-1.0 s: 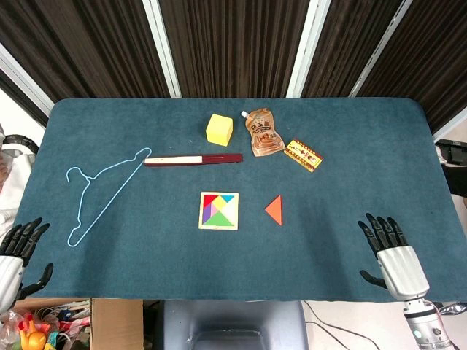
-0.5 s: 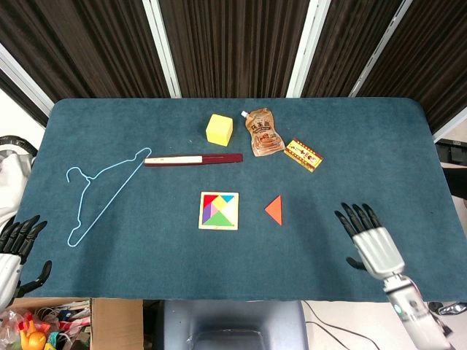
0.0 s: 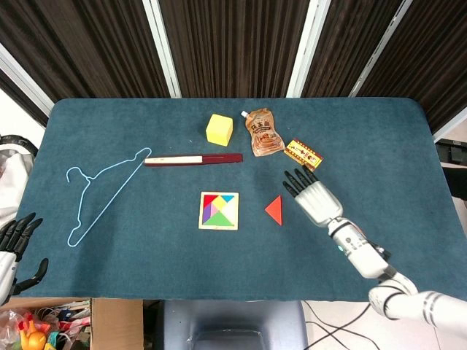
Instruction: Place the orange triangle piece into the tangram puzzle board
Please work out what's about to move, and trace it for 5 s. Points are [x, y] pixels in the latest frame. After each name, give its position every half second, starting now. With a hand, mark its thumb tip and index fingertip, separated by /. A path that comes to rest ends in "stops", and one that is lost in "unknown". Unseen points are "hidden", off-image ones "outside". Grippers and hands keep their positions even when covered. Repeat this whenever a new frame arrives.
left robot hand: [45, 260]/[42, 219] [41, 257]/[36, 217] [38, 258]/[33, 218] [38, 257]/[32, 217] [38, 258]/[32, 217] [38, 259]/[32, 218] [34, 259]/[28, 218] stops
right robot hand: [296, 206]/[284, 182] [276, 203]/[266, 180] [269, 205]/[256, 184] [269, 206]/[256, 185] [264, 205]/[251, 184] [253, 201]/[239, 179] [234, 199]/[221, 176] [223, 201]/[208, 179] [220, 203]/[206, 182] stops

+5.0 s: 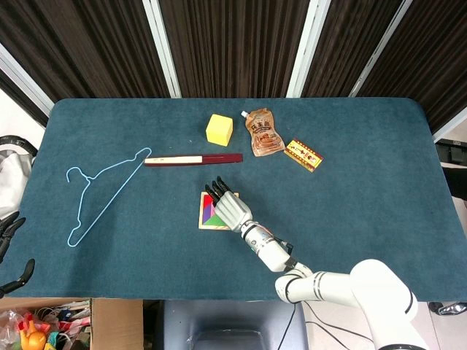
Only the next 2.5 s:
right robot hand: [220, 206]/[206, 186] [227, 198]/[215, 175] [228, 200]/[216, 178] [227, 202]/[214, 181] [226, 204]/[212, 183] [239, 207]/[226, 185]

